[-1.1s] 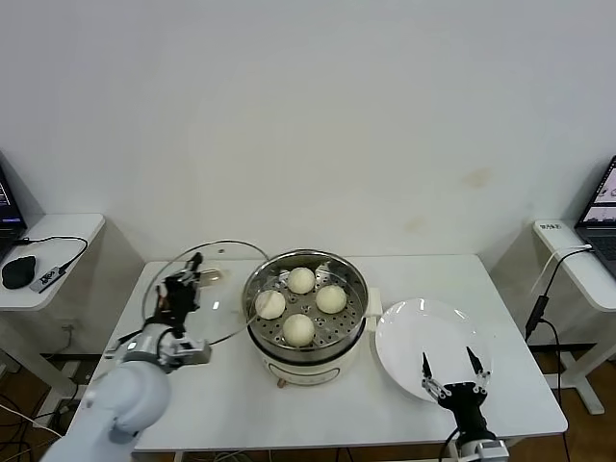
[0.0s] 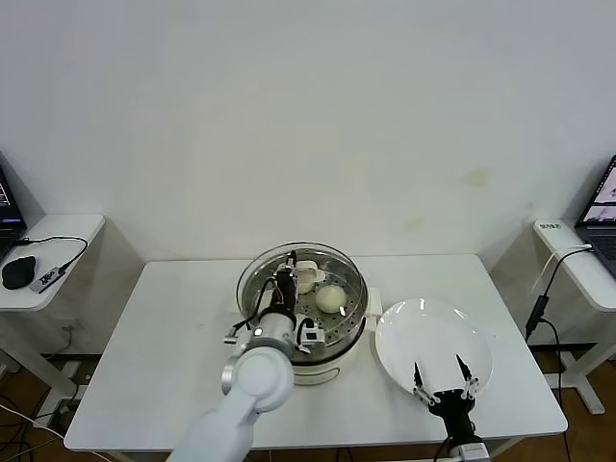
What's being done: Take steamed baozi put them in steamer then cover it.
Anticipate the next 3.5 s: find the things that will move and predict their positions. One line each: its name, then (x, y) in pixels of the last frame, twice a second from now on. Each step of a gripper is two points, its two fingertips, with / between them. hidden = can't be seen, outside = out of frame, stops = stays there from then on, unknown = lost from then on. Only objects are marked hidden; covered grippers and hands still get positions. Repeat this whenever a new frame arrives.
robot's left gripper: (292, 250)/(293, 253) (304, 255)/(304, 258) (304, 260)/(305, 263) (304, 260)/(304, 263) (303, 256)/(305, 275) (279, 267)/(291, 298) (204, 289)/(247, 311) (164, 346)/(211, 348)
robot's right gripper: (456, 355)/(417, 361) (454, 356)/(415, 362) (451, 356)/(412, 363) (450, 357)/(411, 364) (449, 357)/(410, 364) (452, 359)/(413, 367) (446, 363)/(407, 372) (451, 374)/(412, 384)

